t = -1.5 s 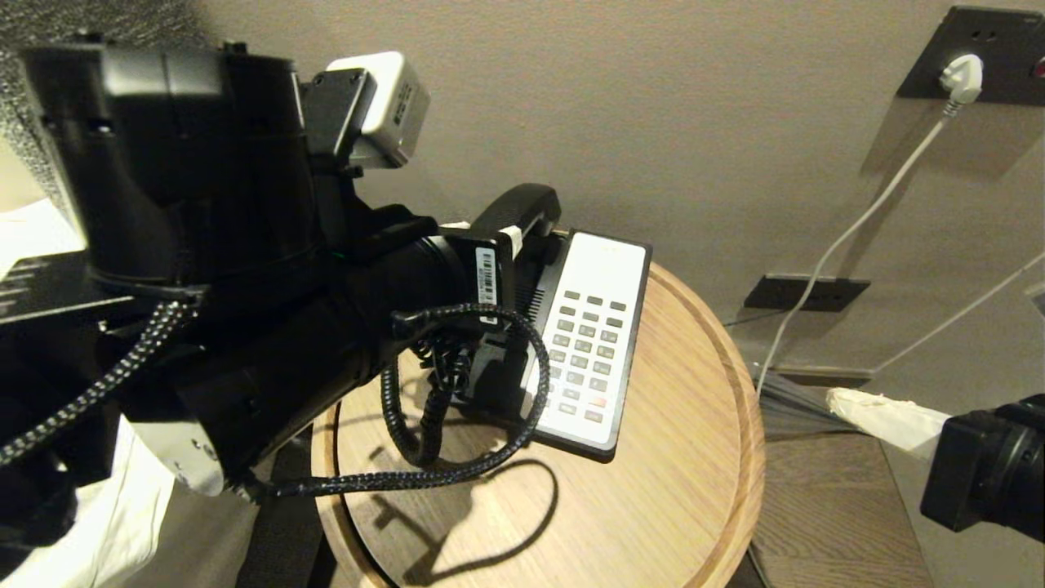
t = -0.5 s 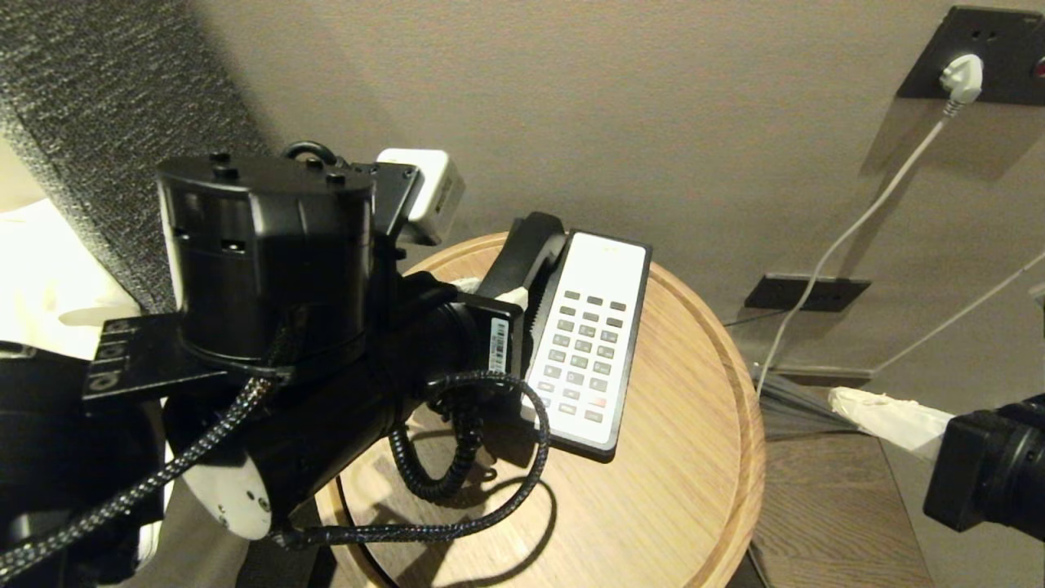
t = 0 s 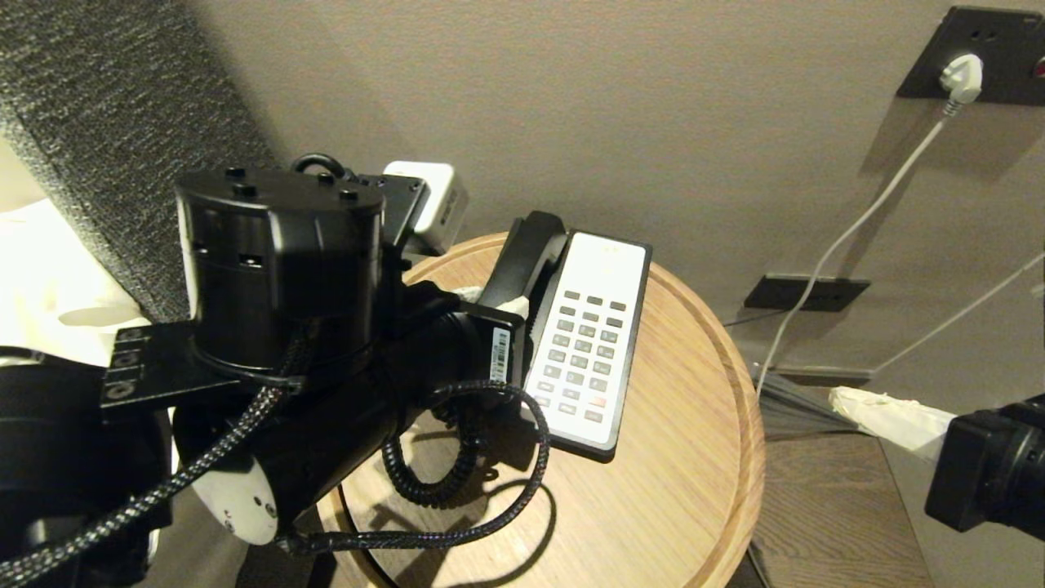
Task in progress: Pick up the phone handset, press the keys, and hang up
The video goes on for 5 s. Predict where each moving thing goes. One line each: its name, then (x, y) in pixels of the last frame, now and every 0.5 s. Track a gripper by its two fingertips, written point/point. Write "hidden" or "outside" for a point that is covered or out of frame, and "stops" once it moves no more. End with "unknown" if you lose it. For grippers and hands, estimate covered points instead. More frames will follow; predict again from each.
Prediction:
robot's left gripper: (487, 295)/(526, 305) (494, 303)/(532, 314) (498, 309)/(536, 319) (499, 311)/(536, 321) (490, 305)/(527, 315) (490, 299)/(526, 309) (485, 312)/(539, 329) (464, 295)/(548, 319) (436, 264)/(475, 272) (320, 249)/(324, 249) (228, 252)/(232, 252)
robot's right gripper: (828, 384)/(830, 383) (833, 382)/(835, 381) (836, 381)/(838, 380) (837, 380)/(839, 380) (838, 388)/(840, 387) (841, 390)/(843, 390) (843, 391)/(845, 391) (847, 402)/(849, 402) (821, 384)/(823, 384) (689, 348)/(691, 348) (609, 400)/(611, 399)

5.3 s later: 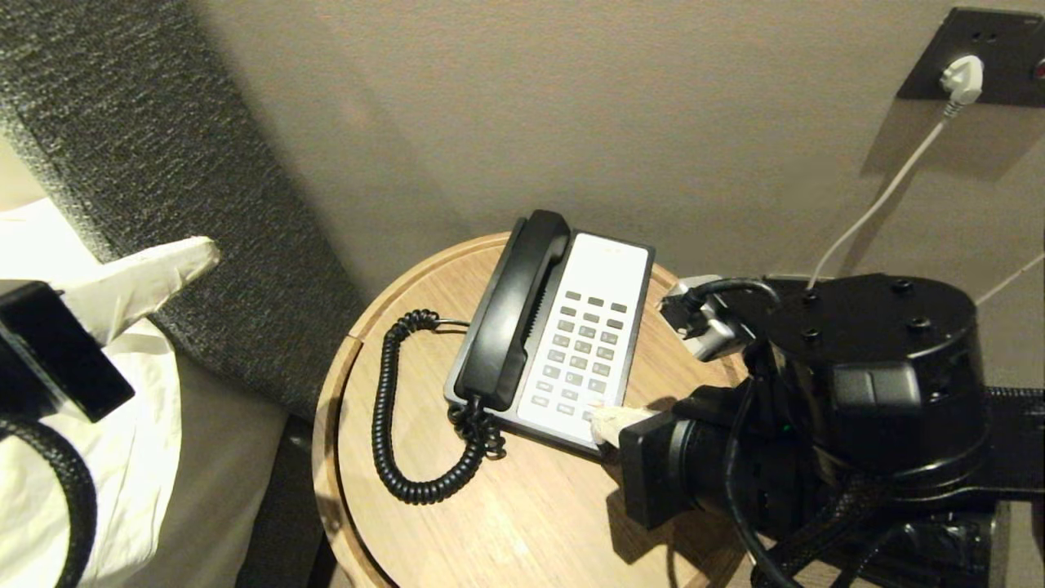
robot's left gripper: (213, 250)/(217, 250) (204, 257)/(208, 257) (201, 273)/(205, 273) (199, 275)/(203, 275) (198, 294)/(202, 294) (198, 300)/(201, 301) (193, 307)/(197, 307) (191, 306)/(195, 306) (195, 317)/(199, 317) (149, 321)/(153, 320) outside
robot's right gripper: (589, 408)/(591, 407) (584, 412)/(587, 411) (585, 409)/(587, 408) (589, 399)/(591, 398) (594, 395)/(596, 394) (596, 387)/(599, 387) (587, 400)/(590, 399) (584, 408)/(586, 407) (591, 395)/(593, 394) (612, 366)/(614, 365) (624, 354)/(626, 354)

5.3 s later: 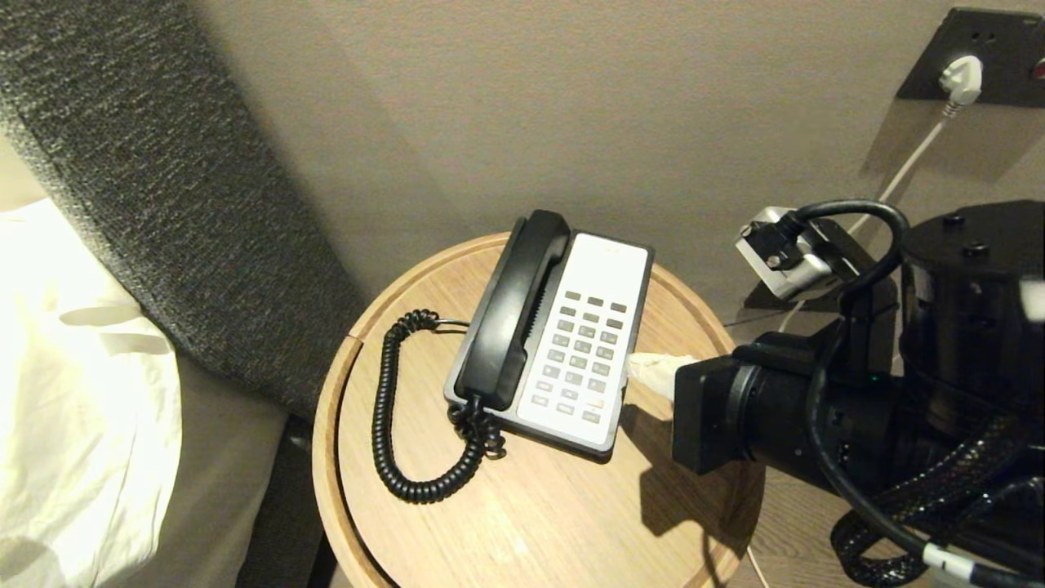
robot's right gripper: (626, 352)/(628, 351) (629, 351)/(631, 351) (633, 354)/(635, 353) (637, 357)/(639, 356) (640, 360)/(642, 359) (663, 363)/(665, 362) (780, 355)/(782, 354) (1021, 421)/(1023, 421) outside outside outside

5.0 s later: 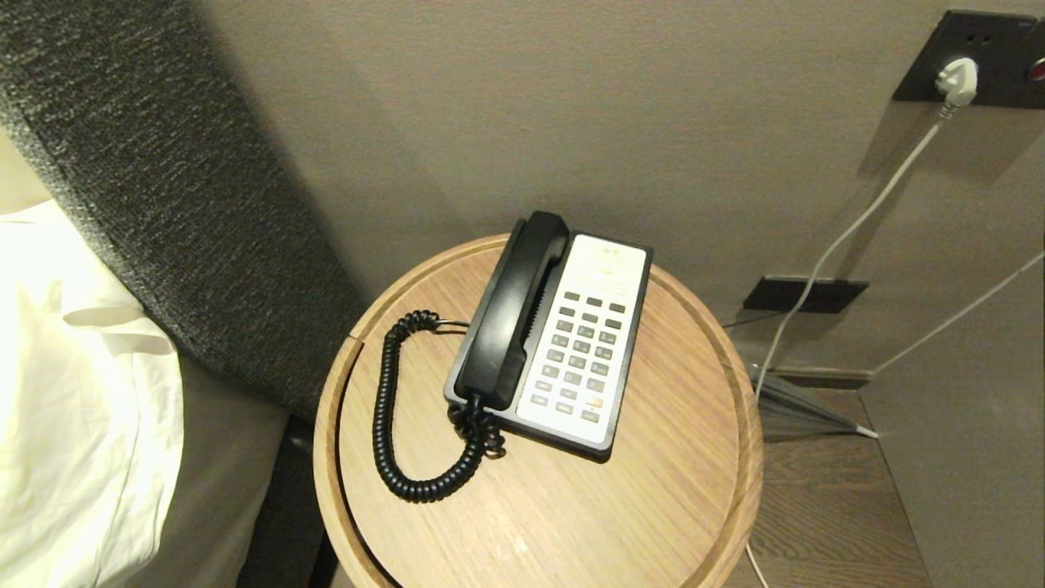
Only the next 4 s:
black phone handset: (513, 307) (513, 308) (513, 309) (514, 318) (514, 327) (515, 336) (516, 345) stops

